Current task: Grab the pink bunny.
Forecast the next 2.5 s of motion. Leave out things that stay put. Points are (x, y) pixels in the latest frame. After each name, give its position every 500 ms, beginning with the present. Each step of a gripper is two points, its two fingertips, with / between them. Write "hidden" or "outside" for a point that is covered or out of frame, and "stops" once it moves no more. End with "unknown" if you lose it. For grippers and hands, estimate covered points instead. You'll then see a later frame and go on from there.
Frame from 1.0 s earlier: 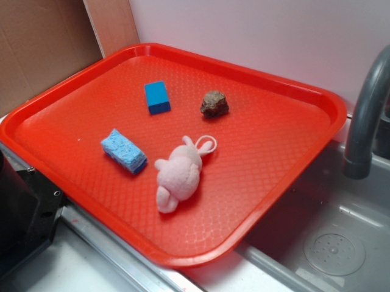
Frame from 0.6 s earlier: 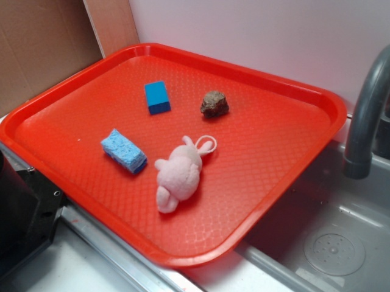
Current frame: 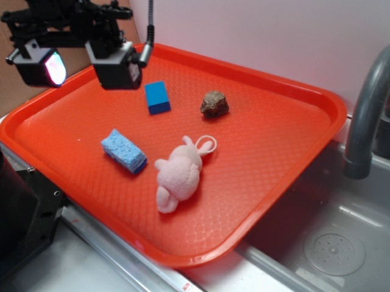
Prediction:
pink plush bunny: (181, 173) (181, 173) (181, 173) (172, 162) (107, 86) (64, 21)
robot's right gripper: (70, 98)/(127, 99) (72, 99)/(130, 100) (143, 163)/(196, 167) (179, 193)/(219, 202) (134, 125)/(166, 136) (75, 38)/(107, 47)

